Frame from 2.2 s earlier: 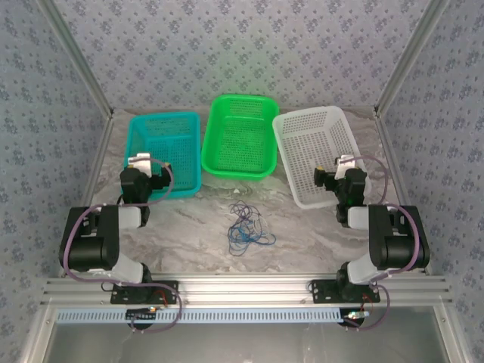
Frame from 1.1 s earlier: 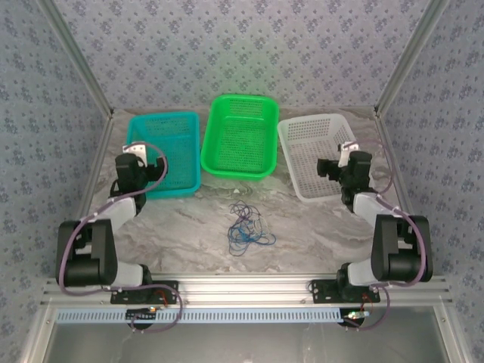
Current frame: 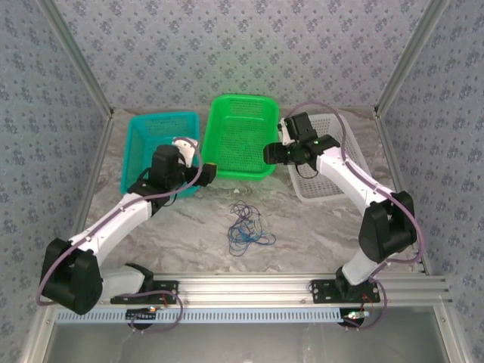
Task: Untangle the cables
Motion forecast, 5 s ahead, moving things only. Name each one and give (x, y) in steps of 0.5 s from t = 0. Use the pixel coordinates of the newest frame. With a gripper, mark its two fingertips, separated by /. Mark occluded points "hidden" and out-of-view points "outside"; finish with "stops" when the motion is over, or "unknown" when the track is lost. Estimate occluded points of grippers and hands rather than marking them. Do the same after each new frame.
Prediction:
purple cable: (244, 219) (244, 219) (244, 219) (244, 219) (246, 218) (249, 214) (253, 210) (255, 208) (255, 207) (256, 204) (258, 199)
purple cable: (247, 222) (247, 222) (247, 222) (247, 222) (247, 220) (249, 218) (251, 215) (253, 213) stops
robot's left gripper: (187, 157)/(212, 165) (207, 177)/(230, 189) (203, 182)/(227, 191) (200, 181)/(224, 189) (200, 181)/(224, 188) (205, 178)/(229, 186) (226, 174)/(246, 185) (244, 168)/(263, 181) (248, 167)/(263, 178) (254, 168)/(269, 182) (252, 170)/(268, 185)
robot's right gripper: (268, 155)/(286, 155) (265, 189)/(281, 188) (245, 209)/(258, 206) (237, 216)/(248, 211) (240, 212)/(241, 211) (248, 186)/(249, 186) (254, 171)/(254, 171) (254, 171)/(255, 171) (257, 169)/(257, 169) (259, 161)/(259, 161) (267, 156)/(267, 156)

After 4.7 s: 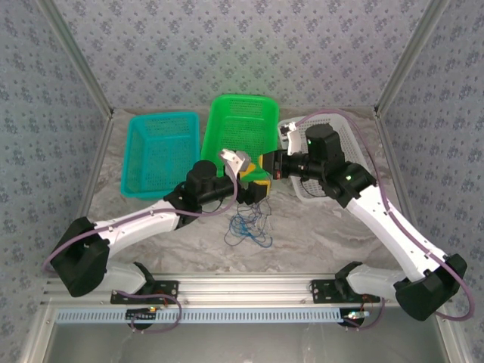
purple cable: (256, 203) (259, 196) (259, 188) (260, 181) (270, 170) (280, 159) (286, 151) (288, 146) (289, 142) (290, 141) (299, 131)
purple cable: (253, 212) (254, 210) (254, 209) (254, 209) (256, 206) (258, 203) (258, 201) (257, 201) (254, 204) stops
blue cable: (247, 229) (247, 228) (248, 228) (249, 227) (253, 225) (257, 223) stops
robot's left gripper: (255, 168)/(270, 183) (248, 167)/(266, 183) (250, 164)/(268, 180) (271, 167)/(286, 183) (267, 182)/(281, 192) (260, 199)/(264, 202) (246, 204)/(250, 206) (234, 200)/(251, 209) (238, 168)/(259, 187) (267, 164)/(280, 180) (281, 164)/(281, 164)
robot's right gripper: (260, 159)/(260, 159) (275, 137)/(275, 137) (270, 117)/(270, 116) (267, 101)/(267, 101) (301, 62)/(302, 62) (321, 61)/(321, 61) (359, 46)/(359, 46) (347, 42)/(347, 42) (341, 38)/(341, 38) (346, 34)/(346, 35) (356, 39)/(357, 39)

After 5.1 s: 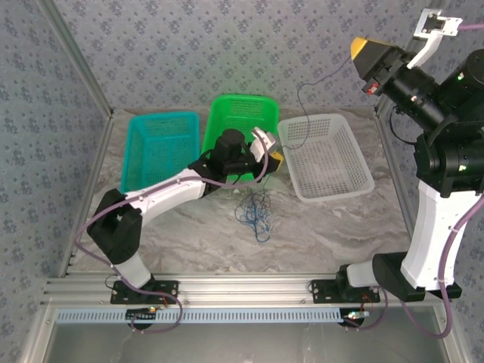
purple cable: (300, 130) (305, 132) (311, 134) (324, 144) (327, 161) (326, 169) (324, 175) stops
robot's left gripper: (282, 160)/(282, 160) (284, 127)/(284, 127) (290, 99)/(290, 99) (327, 110)/(327, 110) (313, 123)/(323, 131) (295, 132)/(314, 145) (287, 125)/(307, 141) (229, 161)/(251, 171) (216, 158)/(240, 167) stops
robot's right gripper: (356, 42)/(357, 42) (353, 85)/(354, 86) (372, 87)/(373, 87) (374, 103)/(374, 103) (360, 132)/(360, 132) (333, 146)/(338, 149) (328, 136)/(347, 144) (286, 178)/(300, 182) (271, 206)/(283, 210) (272, 207)/(280, 210) (272, 203)/(273, 204)

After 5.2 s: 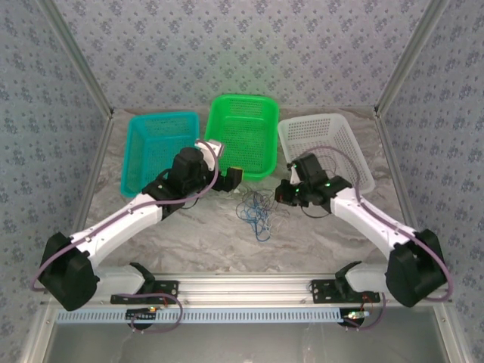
purple cable: (259, 203) (258, 194) (259, 181) (263, 158) (278, 128) (295, 103) (323, 97) (342, 97) (341, 98) (340, 98) (342, 117)
blue cable: (256, 220) (256, 219) (256, 216) (257, 210) (260, 207) stops
white cable: (269, 221) (269, 220) (269, 218) (270, 218) (272, 219) (274, 219) (276, 220) (277, 221) stops
robot's left gripper: (215, 161)/(239, 170) (226, 160)/(247, 172) (252, 161)/(269, 179) (269, 165)/(282, 180) (266, 169)/(279, 183) (263, 184)/(275, 196) (254, 198)/(266, 209) (248, 189)/(262, 202) (268, 182)/(280, 198) (276, 192)/(277, 193) (276, 168)/(277, 168)
robot's right gripper: (276, 196)/(277, 197) (273, 164)/(273, 164) (264, 156)/(264, 156) (269, 118)/(270, 118) (288, 77)/(288, 77) (321, 41)/(321, 41) (359, 23)/(359, 23) (398, 28)/(398, 27) (386, 25)/(387, 24) (384, 25)/(384, 24) (357, 40)/(357, 40)

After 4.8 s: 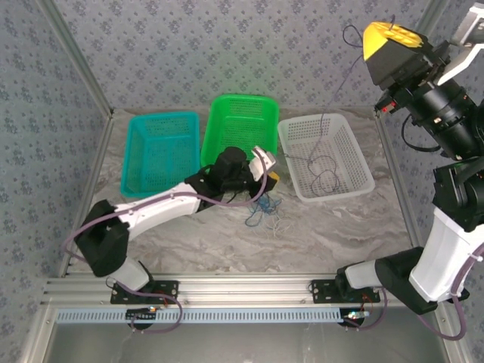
purple cable: (340, 97) (339, 126) (330, 131) (323, 146) (317, 160) stops
robot's left gripper: (278, 179)/(278, 179) (275, 155)/(275, 155) (291, 143)/(291, 143) (314, 143)/(314, 143) (296, 149)/(312, 159) (287, 142)/(307, 155) (256, 147)/(278, 159) (211, 158)/(236, 163) (193, 163)/(219, 165) (196, 165)/(222, 168) (211, 165)/(234, 171)
robot's right gripper: (371, 28)/(372, 28) (355, 50)/(356, 50) (367, 59)/(367, 59) (356, 100)/(357, 101) (335, 140)/(338, 141) (329, 139)/(347, 146) (289, 165)/(305, 163) (262, 197)/(272, 194) (261, 203)/(269, 200) (262, 197)/(263, 196) (257, 180)/(257, 180)

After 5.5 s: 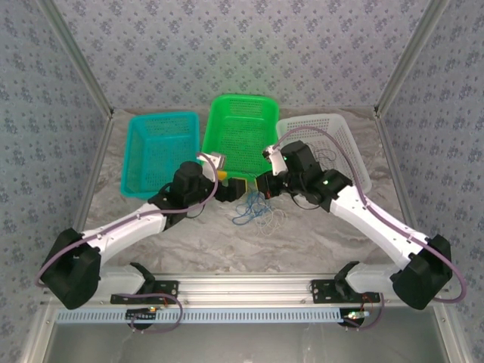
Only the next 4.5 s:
robot's left gripper: (227, 175)/(245, 181) (229, 176)/(247, 182) (235, 171)/(248, 178) (246, 173)/(246, 173) (245, 172)/(245, 172) (245, 172)/(245, 172) (245, 170)/(245, 170) stops
robot's right gripper: (257, 182)/(257, 182) (256, 184)/(257, 184) (256, 189)/(256, 189) (258, 191)/(260, 190) (258, 193)/(269, 191) (259, 193)/(268, 191) (256, 197)/(264, 195) (260, 202)/(267, 200) (256, 215)/(268, 206) (252, 212)/(263, 202)

